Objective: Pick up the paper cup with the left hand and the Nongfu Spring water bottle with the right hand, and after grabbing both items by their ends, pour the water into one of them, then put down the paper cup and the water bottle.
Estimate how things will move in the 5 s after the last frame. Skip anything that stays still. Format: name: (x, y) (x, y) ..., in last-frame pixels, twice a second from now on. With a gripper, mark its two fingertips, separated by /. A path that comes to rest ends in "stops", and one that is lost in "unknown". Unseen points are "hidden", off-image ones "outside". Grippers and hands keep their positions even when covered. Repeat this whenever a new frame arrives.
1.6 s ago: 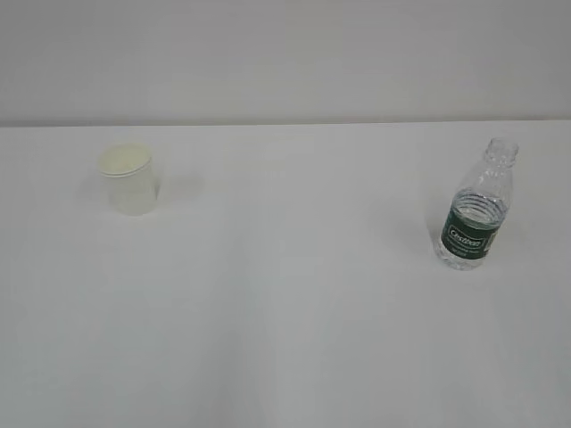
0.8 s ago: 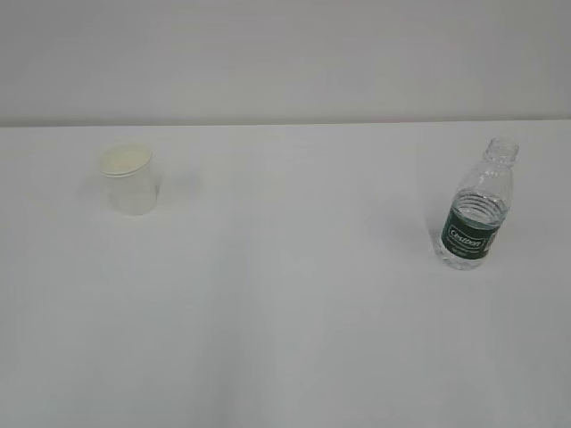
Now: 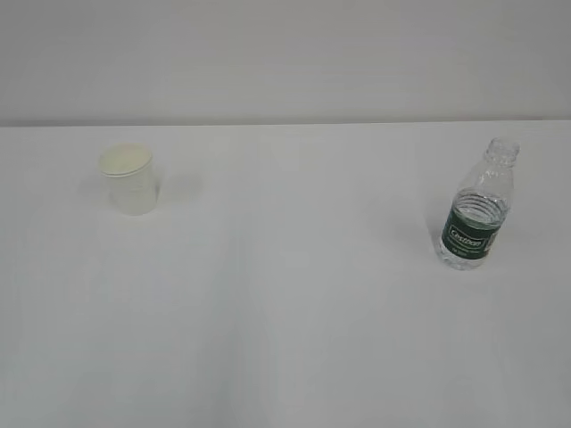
robot's left gripper: outside outside outside outside outside outside outside outside outside outside outside/(39, 205)
robot's right gripper: outside outside outside outside outside outside outside outside outside (559, 202)/outside (540, 218)/outside

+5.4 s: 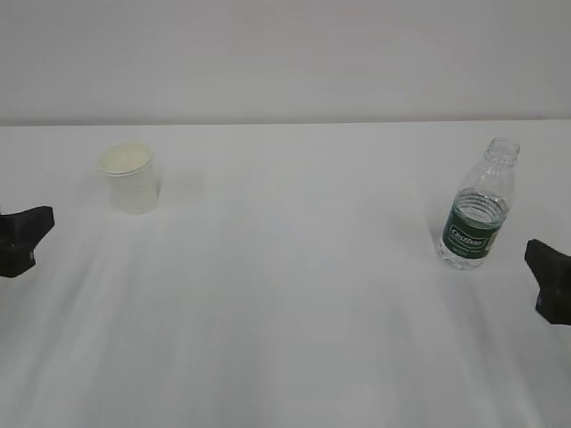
robot's left gripper: (3, 207)/(46, 211) (3, 264)/(43, 268) (20, 327)/(58, 333) (36, 274)/(73, 279) (47, 259)/(89, 263) (56, 230)/(98, 234) (64, 248)/(105, 252) (71, 226)/(112, 230) (84, 226)/(123, 231) stops
robot's right gripper: (531, 250)/outside (514, 297)/(569, 291) (510, 300)/(564, 294) (501, 275)/(556, 269) (493, 290)/(545, 284) (476, 279)/(526, 274) (461, 264)/(510, 258) (448, 262)/(495, 257) (444, 255)/(490, 250) (443, 244)/(489, 239) (441, 231)/(487, 225)

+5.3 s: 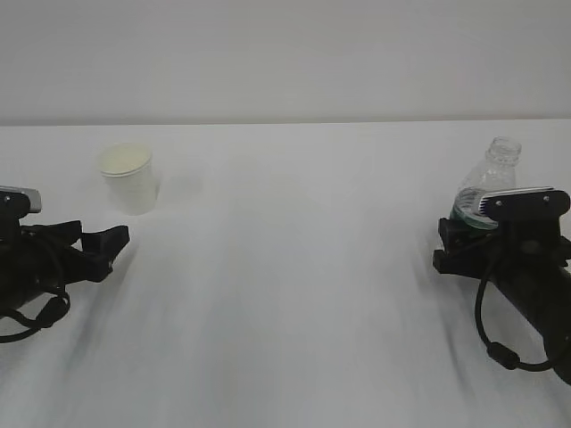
clear water bottle with green label: (480, 207) (481, 205) (481, 205) (477, 203) (469, 202) (475, 198) (481, 192) stops
robot's left gripper: (85, 230)/(124, 233) (85, 230)/(124, 233) (85, 230)/(124, 234) (85, 230)/(124, 234) (85, 230)/(124, 234) (86, 226)/(124, 230) (96, 231)/(133, 235) (105, 202)/(141, 206) (109, 197)/(145, 200) (116, 188)/(151, 192) (122, 195)/(156, 198)
robot's right gripper: (444, 229)/(490, 224) (441, 235)/(486, 230) (439, 223)/(483, 218) (446, 220)/(485, 216) (431, 221)/(467, 215) (440, 216)/(477, 209) (439, 213)/(476, 204) stops

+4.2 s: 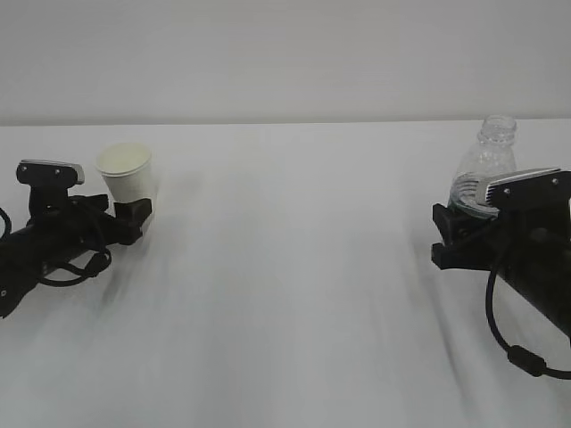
white paper cup: (129, 179) (129, 179) (129, 179) (127, 176) (131, 176) (154, 181) (173, 183) (189, 183) (243, 206) (292, 228) (299, 230)
clear water bottle with green label: (478, 193) (478, 193) (478, 193) (478, 193) (478, 193) (478, 193) (472, 187) (465, 181) (453, 182) (440, 189) (422, 189)
robot's left gripper: (113, 202)/(148, 205) (119, 194)/(154, 198) (122, 195)/(156, 198) (124, 178)/(159, 181) (128, 179)/(158, 182) (160, 183)/(186, 190) (172, 169)/(195, 181) (197, 181)/(214, 197) (267, 205)/(281, 228) (309, 229)/(324, 256) (316, 230)/(331, 258)
robot's right gripper: (436, 213)/(473, 204) (436, 213)/(473, 204) (436, 213)/(473, 204) (436, 213)/(473, 204) (436, 213)/(473, 204) (436, 213)/(473, 204) (434, 214)/(470, 205) (420, 206)/(455, 193) (411, 205)/(446, 189) (397, 218)/(429, 199) (383, 219)/(412, 196)

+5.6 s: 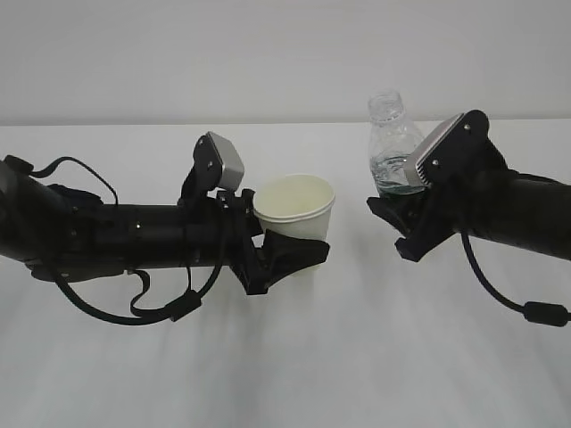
white paper cup: (294, 224) (290, 214) (290, 211) (292, 213) (295, 226) (296, 231) (298, 233) (299, 236) (299, 239) stops
clear water bottle with green label: (402, 166) (382, 151) (375, 149) (374, 156) (374, 160) (374, 162) (374, 163) (373, 162) (373, 162) stops
robot's left gripper: (307, 223)/(325, 250) (302, 212)/(321, 236) (302, 211)/(321, 235) (304, 206)/(324, 230) (306, 223)/(323, 251) (307, 227)/(324, 257) (310, 229)/(326, 260) (311, 233)/(326, 264) (312, 235)/(326, 266) (315, 239)/(328, 272) (316, 239)/(328, 271)
robot's right gripper: (373, 204)/(397, 177) (361, 189)/(381, 157) (360, 185)/(375, 151) (361, 186)/(373, 149) (363, 187)/(372, 149) (365, 188)/(370, 148) (366, 187)/(370, 147) (364, 185)/(366, 144) (362, 182)/(363, 141) (364, 177)/(364, 136) (362, 172)/(360, 131)

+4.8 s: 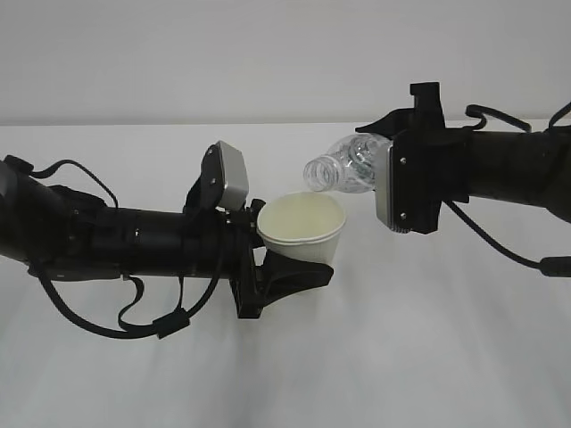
clear water bottle with green label: (372, 160) (370, 155) (370, 151) stops
robot's right gripper: (363, 175)/(362, 134) (360, 167)/(358, 126) (363, 160)/(360, 120) (363, 154)/(361, 114) (363, 151)/(360, 111) stops

